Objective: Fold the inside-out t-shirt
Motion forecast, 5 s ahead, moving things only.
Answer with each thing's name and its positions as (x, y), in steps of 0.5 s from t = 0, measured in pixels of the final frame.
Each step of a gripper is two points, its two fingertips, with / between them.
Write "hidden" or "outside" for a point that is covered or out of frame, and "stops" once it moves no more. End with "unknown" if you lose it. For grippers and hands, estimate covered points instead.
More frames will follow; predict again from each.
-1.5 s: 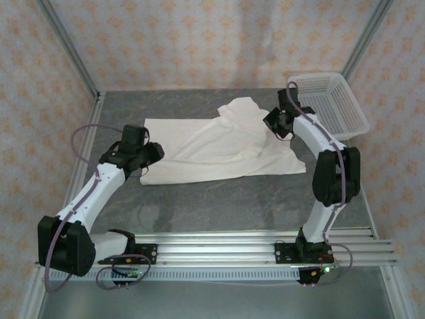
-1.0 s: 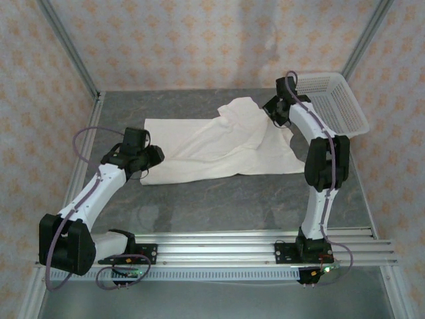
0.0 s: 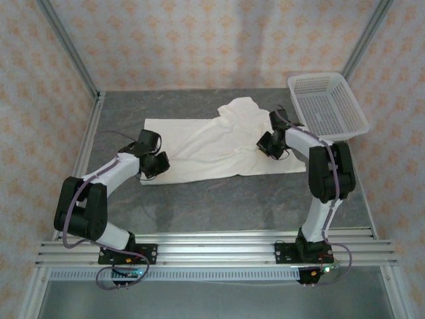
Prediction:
white t-shirt: (222, 148) (222, 150) (222, 152) (222, 163) (222, 177) stops
robot's left gripper: (165, 168)/(165, 168) (163, 166)/(167, 164) (166, 167)/(166, 167) (158, 189)/(158, 189) (148, 160)/(159, 153) (141, 157)/(158, 147) (133, 147)/(144, 137) (138, 147)/(145, 142) (139, 150)/(144, 146) (139, 142)/(139, 142) (139, 135)/(139, 135)
robot's right gripper: (263, 151)/(263, 151) (252, 125)/(252, 125) (283, 162)/(283, 162) (288, 189)/(288, 189) (277, 134)/(285, 138) (263, 133)/(273, 135) (263, 135)/(263, 135) (262, 131)/(262, 131) (262, 131)/(262, 131) (264, 132)/(264, 132) (258, 131)/(267, 135)

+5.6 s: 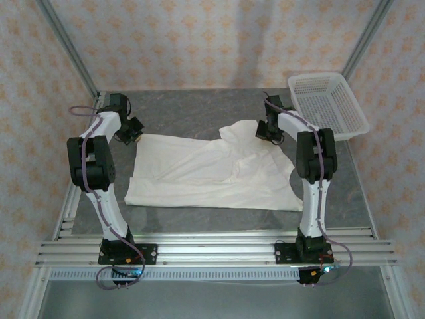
robot's left gripper: (139, 136)/(139, 136) (127, 139)/(127, 139) (129, 138)/(129, 138) (128, 156)/(128, 156) (128, 175)/(128, 175) (125, 168)/(136, 157) (138, 169)/(155, 157) (138, 170)/(155, 159) (142, 174)/(159, 163) (175, 172)/(193, 172) (176, 174)/(196, 174)
robot's right gripper: (263, 137)/(263, 137) (277, 135)/(277, 135) (273, 124)/(273, 124) (282, 146)/(282, 146) (284, 170)/(285, 170) (277, 140)/(287, 145) (266, 144)/(274, 147) (273, 145)/(273, 145) (274, 152)/(284, 156) (268, 146)/(277, 148) (272, 150)/(272, 150)

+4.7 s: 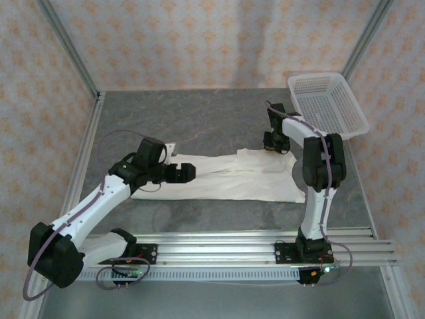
white t-shirt: (220, 176) (220, 176) (219, 177) (219, 177) (219, 177) (218, 178) (217, 178) (217, 174) (217, 168) (217, 168) (215, 164)
robot's left gripper: (176, 173)/(194, 173) (176, 174)/(196, 174) (178, 173)/(197, 174) (180, 175)/(199, 175) (179, 175)/(198, 175) (179, 176)/(198, 176) (182, 174)/(184, 174) (174, 171)/(174, 171) (192, 130)/(192, 130) (192, 108)/(192, 108) (195, 132)/(195, 132)
robot's right gripper: (270, 150)/(274, 150) (273, 145)/(273, 145) (276, 173)/(276, 173) (266, 160)/(273, 164) (247, 164)/(256, 167) (235, 183)/(237, 184) (269, 160)/(270, 160) (276, 174)/(276, 174) (256, 189)/(256, 189) (254, 180)/(254, 180) (258, 192)/(258, 192)

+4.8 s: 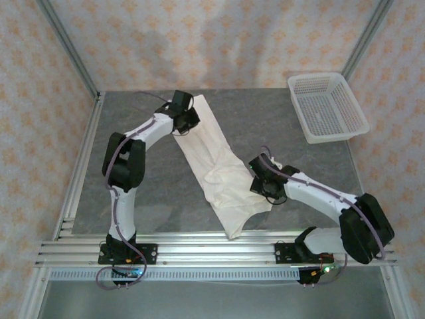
white t-shirt: (217, 168) (211, 159) (208, 153) (207, 154) (207, 154) (208, 153) (211, 156) stops
robot's left gripper: (193, 122)/(193, 122) (203, 121)/(203, 121) (201, 118)/(204, 115) (167, 125)/(182, 117) (161, 179)/(176, 169) (159, 207)/(173, 194) (171, 216)/(182, 204) (178, 210)/(191, 195) (180, 201)/(193, 188) (181, 201)/(196, 188) (194, 194)/(202, 186)
robot's right gripper: (261, 188)/(261, 188) (242, 194)/(242, 194) (224, 196)/(224, 196) (239, 191)/(248, 197) (227, 201)/(233, 205) (226, 193)/(226, 193) (236, 199)/(236, 199) stops

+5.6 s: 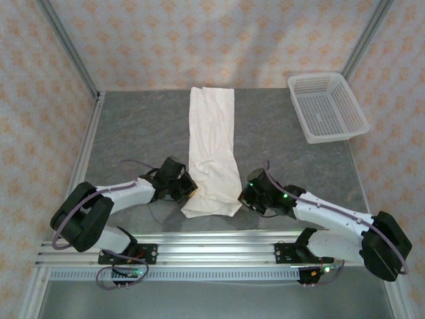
white t-shirt: (212, 156) (216, 159) (215, 145) (216, 132) (212, 126) (210, 126) (210, 126) (213, 154) (216, 174) stops
robot's left gripper: (196, 189)/(196, 189) (196, 191)/(196, 191) (193, 169)/(193, 169) (198, 117)/(198, 117) (192, 112)/(192, 112) (175, 111)/(183, 103) (182, 146)/(188, 142) (193, 176)/(193, 176) (182, 186)/(192, 180) (196, 184)/(207, 178) (207, 171)/(207, 171)
robot's right gripper: (241, 199)/(241, 199) (248, 204)/(248, 204) (245, 172)/(245, 172) (244, 108)/(244, 108) (228, 93)/(233, 96) (237, 118)/(249, 123) (222, 145)/(229, 148) (236, 169)/(236, 169) (241, 170)/(251, 174) (238, 156)/(246, 160) (241, 152)/(245, 154)

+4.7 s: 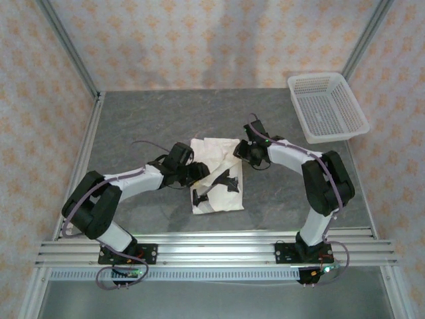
robot's left gripper: (201, 178)/(208, 174) (207, 164)/(208, 163) (193, 143)/(197, 137) (173, 135)/(181, 125) (175, 153)/(189, 148) (186, 153)/(197, 149) (190, 150)/(195, 147) (202, 144)/(202, 144) (201, 144)/(201, 144) (197, 144)/(197, 144) (194, 94)/(194, 94)
robot's right gripper: (237, 154)/(244, 157) (240, 148)/(241, 149) (236, 131)/(242, 134) (240, 143)/(253, 147) (230, 140)/(241, 143) (228, 143)/(235, 145) (230, 145)/(232, 146) (230, 144)/(240, 146) (236, 144)/(246, 147) (238, 146)/(238, 146) (233, 83)/(233, 83)

